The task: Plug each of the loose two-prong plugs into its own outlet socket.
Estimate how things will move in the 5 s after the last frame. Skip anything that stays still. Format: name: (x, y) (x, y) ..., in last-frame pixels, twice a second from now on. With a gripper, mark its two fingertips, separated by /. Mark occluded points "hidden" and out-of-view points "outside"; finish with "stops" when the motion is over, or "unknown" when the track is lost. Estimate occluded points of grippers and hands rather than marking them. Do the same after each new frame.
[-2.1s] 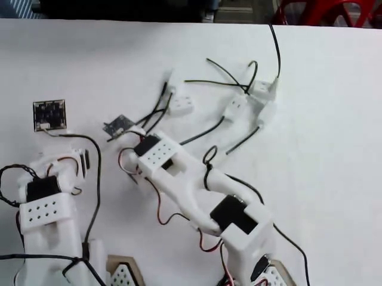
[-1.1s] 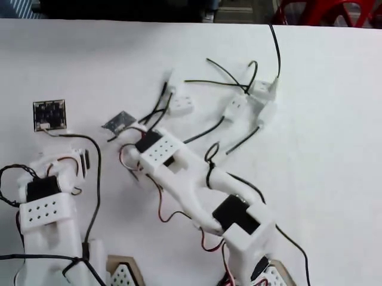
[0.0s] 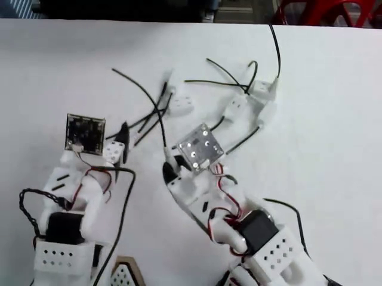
white plug with black cord: (171, 160) hidden hidden (201, 135) (218, 128) (232, 121) stops
white outlet socket with black cord: (181, 105) (181, 105) (181, 105) (181, 105) (181, 105) (181, 105) (181, 103) (189, 112) (186, 122) (180, 131) (173, 141)
white outlet socket with black cord: (174, 80) (174, 80) (174, 80) (174, 80) (174, 80) (174, 80) (175, 81) (179, 82) (177, 91) (174, 102) (169, 113)
white outlet socket with black cord: (235, 108) (235, 108) (235, 108) (235, 108) (235, 108) (241, 108) stops
left gripper: (125, 122)/(124, 127) (147, 129)/(144, 140) (165, 136)/(161, 151) (154, 141)/(150, 145) (151, 134)/(146, 135) (169, 119)/(162, 114) (178, 120)/(168, 108) (178, 125)/(170, 117) (172, 135)/(166, 129) (165, 146)/(160, 140) (157, 158)/(153, 154)
right gripper: (166, 163)/(177, 157) (166, 162)/(175, 157) (166, 160)/(174, 156) (193, 132)/(206, 132) (211, 124)/(222, 125) (225, 117)/(237, 120) stops

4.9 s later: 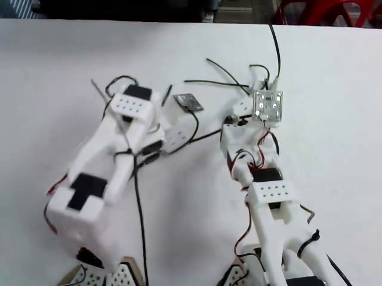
white plug with black cord: (235, 120) (236, 121) (188, 129) (169, 132) (171, 133) (171, 134) (172, 135) (174, 137) (179, 136) (180, 140) (176, 138)
white outlet socket with black cord: (176, 138) (173, 142) (173, 142) (173, 142) (173, 142) (173, 142) (173, 143) (174, 145) stops
white outlet socket with black cord: (243, 108) (242, 109) (237, 109) (235, 108) stops
left gripper: (159, 155)/(155, 150) (147, 156)/(143, 155) (135, 162)/(130, 161) (129, 163)/(124, 163) stops
right gripper: (228, 117)/(240, 120) (229, 119)/(241, 120) (183, 128)/(193, 126) (165, 133)/(175, 129) (166, 134)/(176, 131) (167, 135)/(177, 132) (167, 137)/(177, 133) (169, 138)/(180, 134) (174, 138)/(184, 133) (175, 142)/(185, 138) (172, 140)/(182, 136)

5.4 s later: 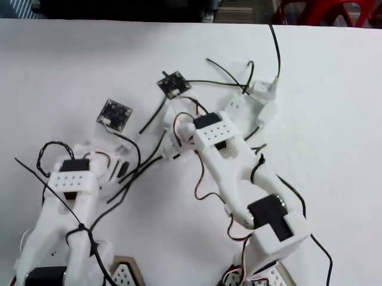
white plug with black cord: (174, 137) (185, 130) (209, 111) hidden hidden (229, 96) stops
white plug with black cord: (130, 144) (130, 144) (130, 144) (130, 144) hidden hidden (130, 144) (127, 143) (135, 149) (164, 162) (198, 176)
white outlet socket with black cord: (174, 148) (182, 140) (202, 119) hidden hidden (219, 104) stops
white outlet socket with black cord: (234, 108) (235, 107) (235, 107) (248, 109) stops
left gripper: (128, 163)/(124, 163) (128, 163)/(124, 163) (127, 162)/(122, 163) (102, 154)/(98, 156) (87, 149)/(82, 151) stops
right gripper: (169, 139)/(179, 135) (180, 132)/(190, 128) (204, 112)/(215, 109) (195, 103)/(212, 97) (157, 124)/(175, 114) (128, 146)/(146, 134) (128, 142)/(143, 134) (128, 138)/(136, 133) (133, 143)/(140, 138) (157, 157)/(166, 151) (187, 172)/(196, 167)

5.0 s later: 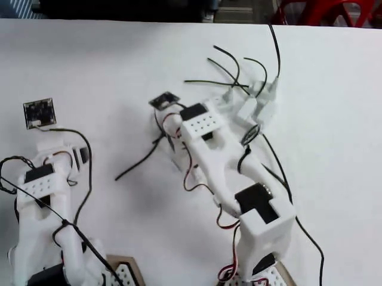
white plug with black cord: (198, 176) (200, 180) (200, 181) (202, 181) hidden hidden (175, 138) (176, 141) (172, 149) (167, 156) (167, 160)
left gripper: (87, 149)/(82, 151) (87, 149)/(82, 151) (87, 149)/(82, 151) (87, 149)/(82, 151) (87, 149)/(83, 151) (89, 148)/(84, 150) (100, 147)/(96, 148) (123, 130)/(118, 132) (156, 126)/(151, 129) (162, 130)/(158, 135) (169, 140)/(164, 141)
right gripper: (187, 172)/(196, 167) (190, 177)/(202, 171) (193, 183)/(205, 176) (195, 182)/(205, 176) (190, 170)/(200, 164) (180, 153)/(190, 147) (172, 144)/(184, 140) (170, 144)/(183, 141) (166, 151)/(178, 148) (161, 155)/(174, 152) (161, 159)/(173, 156)

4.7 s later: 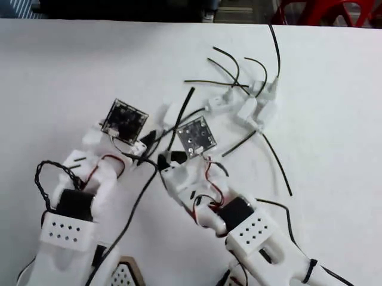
white plug with black cord: (229, 96) (229, 96) (229, 96) (229, 96) (228, 96) (228, 95) (228, 95) (228, 95) (222, 97) (209, 102) (201, 107)
white plug with black cord: (167, 158) (167, 162) (195, 135) (195, 135) (198, 133) (201, 132) (201, 132) (201, 132) (201, 132) (204, 129) (200, 135)
white outlet socket with black cord: (219, 104) (219, 104) (219, 104) (219, 104) (218, 104) (218, 104) (218, 104) (218, 104) (212, 105) (198, 111) (192, 116)
white outlet socket with black cord: (170, 118) (170, 118) (170, 118) hidden hidden (159, 119) (158, 114) (158, 108) hidden hidden hidden
left gripper: (156, 130)/(153, 135) (178, 147)/(171, 145) (161, 142)/(156, 144) (161, 157)/(155, 152) (153, 147)/(148, 144) (149, 142)/(144, 142) (156, 136)/(151, 136) (169, 124)/(163, 120) (169, 120)/(164, 117) (161, 134)/(157, 133) (150, 146)/(145, 147)
right gripper: (161, 155)/(173, 153) (161, 162)/(173, 159) (186, 129)/(200, 131) (186, 129)/(200, 131) (190, 127)/(204, 130) (193, 126)/(207, 130) (193, 126)/(207, 130) (193, 126)/(207, 130) (193, 126)/(207, 130) (197, 123)/(210, 127) (193, 130)/(206, 133)

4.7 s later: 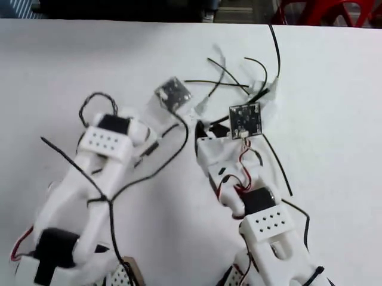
white plug with black cord: (207, 127) (196, 140) (184, 154) (169, 161) (166, 165) (167, 166) (166, 168) (165, 170) (183, 154) (214, 125) (216, 125)
white outlet socket with black cord: hidden hidden (157, 176) (157, 176) (157, 176) (158, 177) (159, 179) (160, 180) (176, 162) (205, 133) (207, 134)
left gripper: (158, 144)/(154, 144) (144, 148)/(139, 149) (129, 153)/(125, 154) (122, 161)/(118, 162) (120, 160)/(115, 161) (119, 160)/(115, 162) (120, 161)/(115, 163) (120, 161)/(115, 163) (120, 161)/(115, 163) (120, 161)/(115, 163) (117, 161)/(112, 163)
right gripper: (199, 121)/(213, 125) (188, 137)/(201, 138) (177, 152)/(190, 150) (163, 161)/(174, 157) (160, 166)/(172, 161) (162, 166)/(173, 162) (160, 169)/(171, 165) (160, 172)/(170, 167) (178, 156)/(188, 151) (208, 128)/(220, 125) (215, 137)/(226, 135)

